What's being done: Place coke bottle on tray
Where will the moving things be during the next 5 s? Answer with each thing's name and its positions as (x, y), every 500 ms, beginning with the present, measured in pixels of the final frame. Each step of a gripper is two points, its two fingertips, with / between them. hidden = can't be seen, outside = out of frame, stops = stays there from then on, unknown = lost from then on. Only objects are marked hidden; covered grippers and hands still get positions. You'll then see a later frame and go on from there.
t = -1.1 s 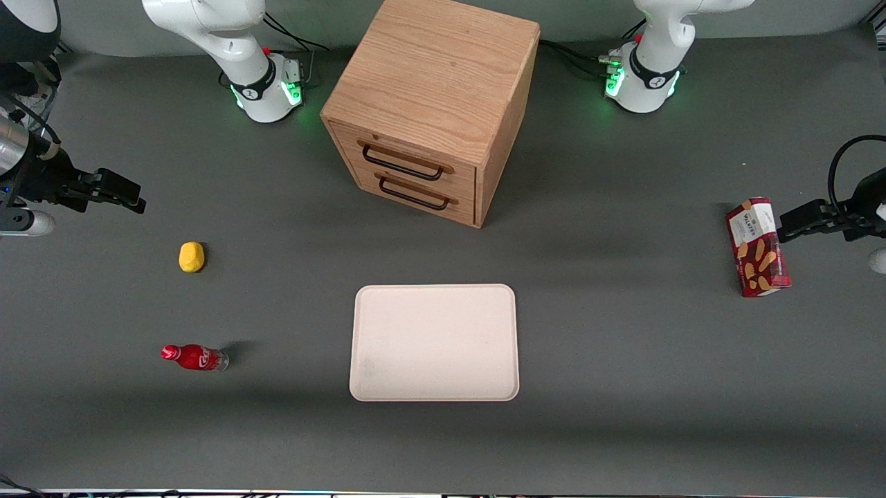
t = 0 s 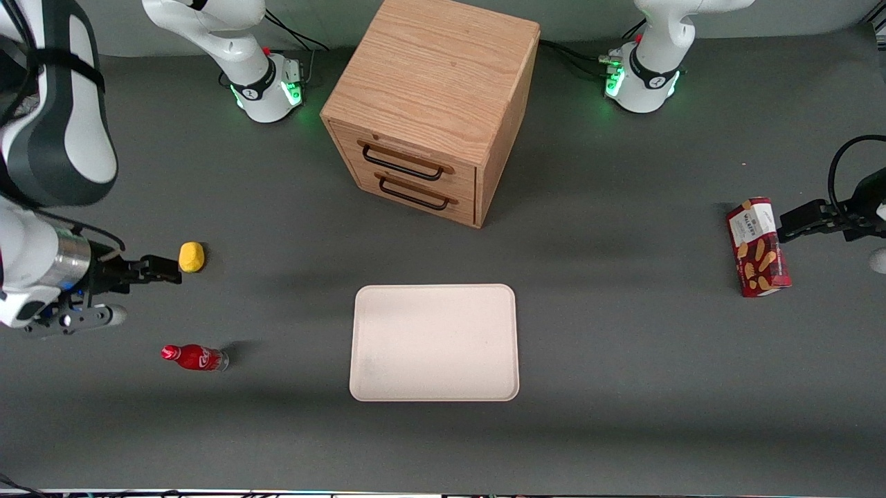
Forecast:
red coke bottle: (197, 358) (197, 358) (197, 358) (197, 358) (197, 358) (197, 358) (191, 359) (178, 348) (194, 334) (258, 345) (338, 370)
gripper: (130, 289)/(178, 280) (136, 345)/(182, 331) (151, 362)/(193, 347) (152, 363)/(192, 349) (164, 361)/(190, 351) (172, 358)/(187, 353) (170, 361)/(184, 356) (141, 351)/(157, 345) (147, 327)/(166, 318) (241, 334)/(260, 328) (317, 364)/(333, 358)

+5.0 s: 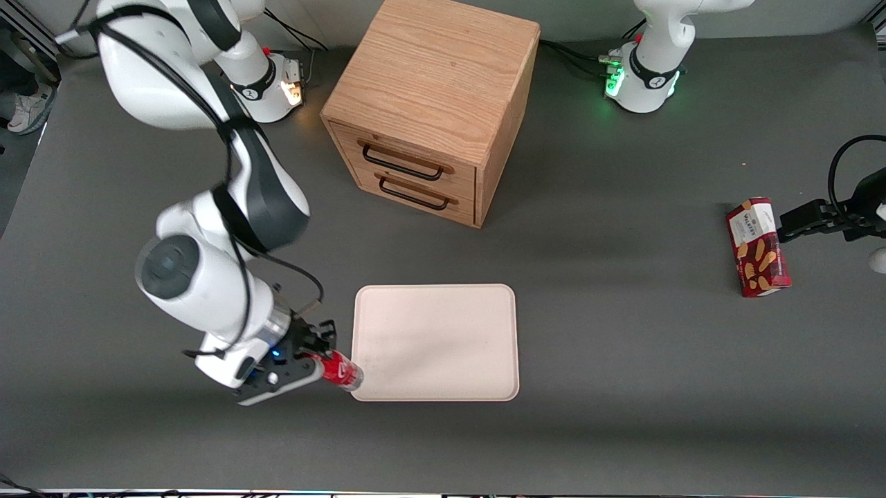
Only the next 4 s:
red coke bottle: (336, 369) (353, 373) (368, 376) stops
gripper: (314, 363)/(330, 357) (339, 368)/(354, 362) (344, 365)/(358, 359) (346, 366)/(360, 361) (333, 375)/(373, 359) (309, 374)/(353, 359) (183, 307)/(235, 300) (111, 190)/(166, 189) (96, 165)/(149, 166)

